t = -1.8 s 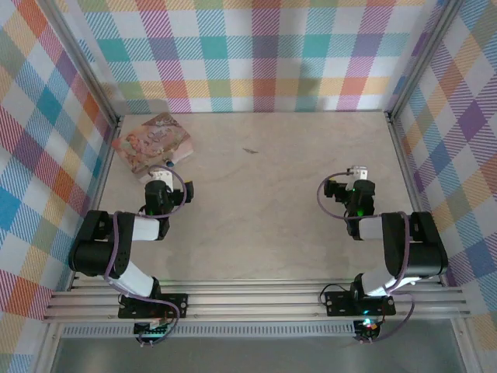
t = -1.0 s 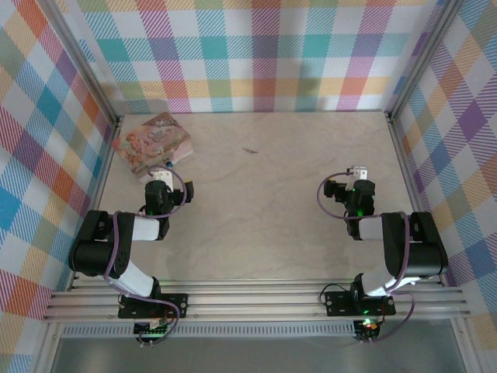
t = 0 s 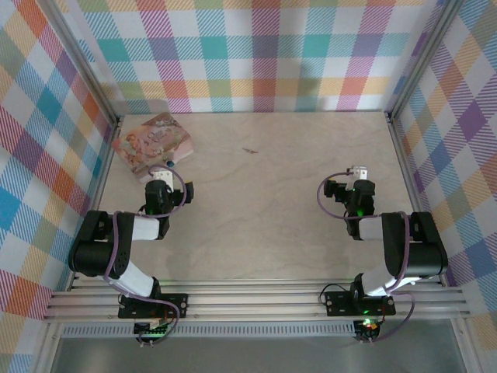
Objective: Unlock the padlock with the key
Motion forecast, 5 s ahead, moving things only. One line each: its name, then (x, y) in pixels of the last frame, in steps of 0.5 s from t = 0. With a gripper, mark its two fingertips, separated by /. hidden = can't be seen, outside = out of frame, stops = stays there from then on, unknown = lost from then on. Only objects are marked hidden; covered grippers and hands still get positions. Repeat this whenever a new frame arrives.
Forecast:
pink illustrated tin box: (153, 146) (153, 146) (153, 146) (153, 146) (153, 146) (163, 169) (193, 195) (193, 195) (195, 194) (227, 191) (260, 184)
small blue padlock: (169, 163) (169, 164) (169, 164) (167, 165) (169, 164) (174, 189) (203, 219) (202, 218) (205, 218) (234, 216) (260, 209)
robot's left gripper: (160, 184)/(186, 182) (153, 173)/(179, 167) (150, 164)/(174, 154) (146, 144)/(166, 134) (156, 138)/(170, 130) (164, 163)/(179, 154) (195, 186)/(213, 181) (151, 191)/(170, 180) (154, 210)/(167, 196) (188, 200)/(203, 189) (239, 180)/(254, 173)
robot's right gripper: (332, 178)/(358, 180) (334, 165)/(360, 168) (316, 168)/(340, 176) (283, 169)/(306, 174) (283, 180)/(306, 185) (283, 182)/(306, 187) (280, 179)/(302, 186) (242, 168)/(262, 173) (222, 172)/(239, 177) (243, 183)/(258, 189) (291, 179)/(306, 188)

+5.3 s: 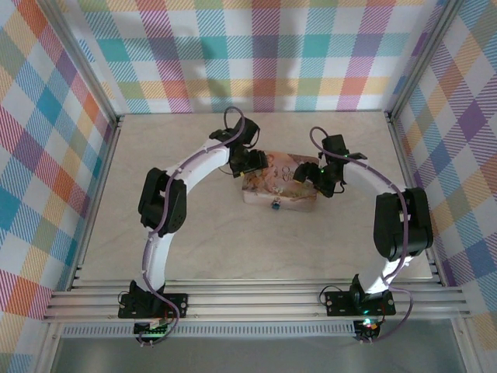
small silver key: hidden (250, 151) hidden hidden hidden (215, 175) (199, 180) (196, 182) stops
robot's left gripper: (246, 173)/(263, 168) (234, 143)/(245, 140) (240, 155)/(246, 153) (250, 145)/(255, 143) (254, 150)/(258, 147) (213, 171)/(219, 168) (188, 170)/(198, 167) (190, 182)/(197, 179) (188, 174)/(195, 174) (192, 180)/(198, 181) (193, 181)/(193, 181)
robot's right gripper: (296, 180)/(315, 190) (300, 167)/(320, 177) (303, 168)/(323, 178) (302, 169)/(323, 178) (302, 170)/(323, 179) (299, 168)/(319, 178) (290, 174)/(310, 182) (287, 181)/(307, 190) (282, 186)/(303, 193) stops

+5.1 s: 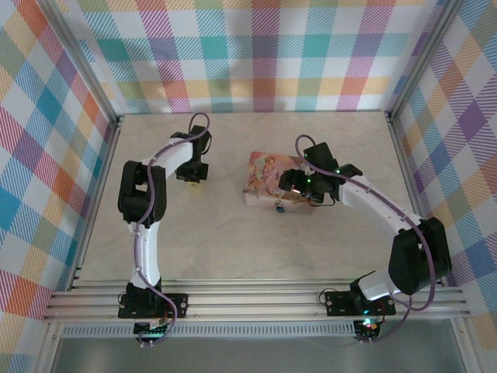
small silver key: (194, 186) hidden (218, 181) (219, 180) (220, 178) (222, 179) (220, 180) (215, 184) (214, 183) (216, 185) (218, 188)
robot's left gripper: (192, 182)/(192, 182) (198, 163)/(198, 163) (215, 180)/(215, 180) (217, 178)/(217, 178) (219, 176)/(219, 176) (220, 176)/(220, 176) (220, 181)/(220, 181) (214, 184)/(214, 184) (211, 178)/(211, 178) (213, 181)/(213, 181) (216, 183)/(216, 183)
robot's right gripper: (283, 185)/(304, 193) (276, 176)/(295, 180) (232, 188)/(245, 176) (219, 194)/(228, 174) (226, 186)/(230, 179) (236, 194)/(246, 179) (221, 200)/(223, 174) (214, 190)/(215, 178) (218, 205)/(220, 192) (223, 201)/(230, 188) (219, 191)/(224, 181)

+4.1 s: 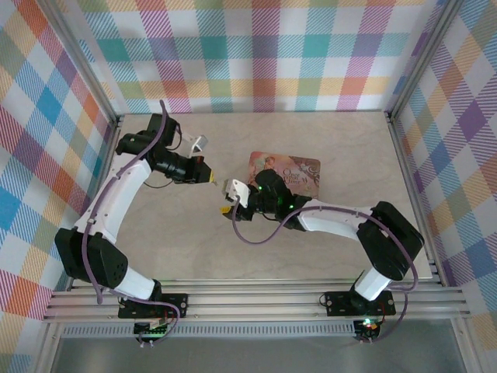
small silver key: (214, 182) (216, 185) (218, 188) (223, 192) (234, 196) (236, 197) (236, 198) (236, 198) (224, 195) (220, 184) (223, 174)
robot's left gripper: (211, 179)/(211, 179) (214, 182)/(214, 182) (216, 184)/(216, 184) (213, 186)/(217, 186) (214, 188)/(219, 196) (228, 190)/(229, 198) (233, 196)/(235, 202) (236, 198)/(236, 198) (223, 191)/(224, 191) (216, 181)/(216, 181) (219, 173)/(219, 173)
robot's right gripper: (221, 209)/(224, 196) (222, 196)/(228, 182) (219, 189)/(221, 184) (226, 198)/(226, 198) (239, 200)/(239, 200) (238, 205)/(238, 205) (237, 205)/(237, 205) (237, 205)/(237, 205) (240, 203)/(247, 193) (250, 175)/(261, 177) (230, 173)/(234, 178)

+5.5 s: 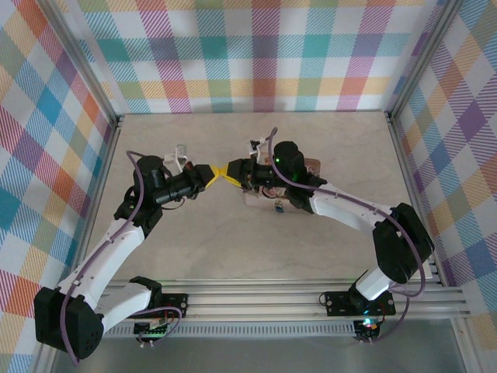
small silver key: (222, 173) (220, 173) (239, 169) (241, 186) (242, 198) (240, 191) (238, 185) (236, 185) (235, 186) (234, 188) (239, 192)
robot's left gripper: (219, 172)/(219, 172) (216, 174)/(216, 174) (200, 180)/(209, 182) (230, 191)/(235, 201) (240, 200)/(242, 205) (237, 200)/(237, 200) (235, 193)/(235, 193) (234, 190)/(234, 190) (234, 189)/(234, 189) (228, 186)/(233, 191) (224, 188)/(230, 193)
robot's right gripper: (221, 172)/(223, 175) (222, 174)/(222, 174) (244, 168)/(244, 168) (247, 198)/(247, 198) (246, 200)/(246, 200) (247, 196)/(253, 185) (240, 177)/(247, 176) (236, 180)/(240, 180) (236, 180)/(237, 180) (237, 182)/(238, 182) (243, 183)/(243, 183)

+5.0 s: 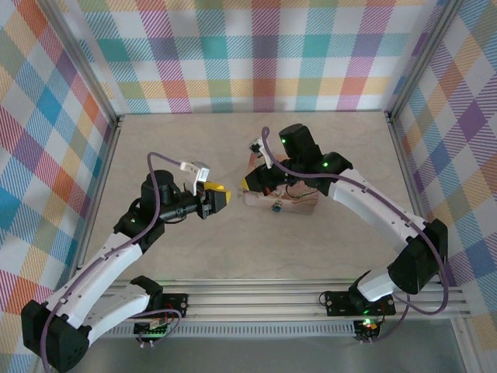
small silver key: (239, 192) (240, 192) (245, 189) (245, 186) (246, 188) (248, 191) (248, 188) (249, 183) (249, 179) stops
robot's left gripper: (223, 188)/(230, 193) (237, 188)/(240, 190) (241, 186)/(243, 188) (243, 187)/(243, 187) (245, 190)/(245, 190) (247, 192)/(247, 192) (242, 188)/(245, 190) (233, 183)/(238, 185) (244, 178)/(246, 179) (246, 178)/(248, 178) (248, 179)/(250, 179)
robot's right gripper: (243, 183)/(243, 183) (243, 186)/(243, 186) (245, 181)/(245, 181) (247, 179)/(248, 179) (254, 176)/(257, 176) (247, 186)/(249, 185) (248, 185)/(248, 185) (254, 177)/(254, 177) (254, 174)/(254, 174) stops

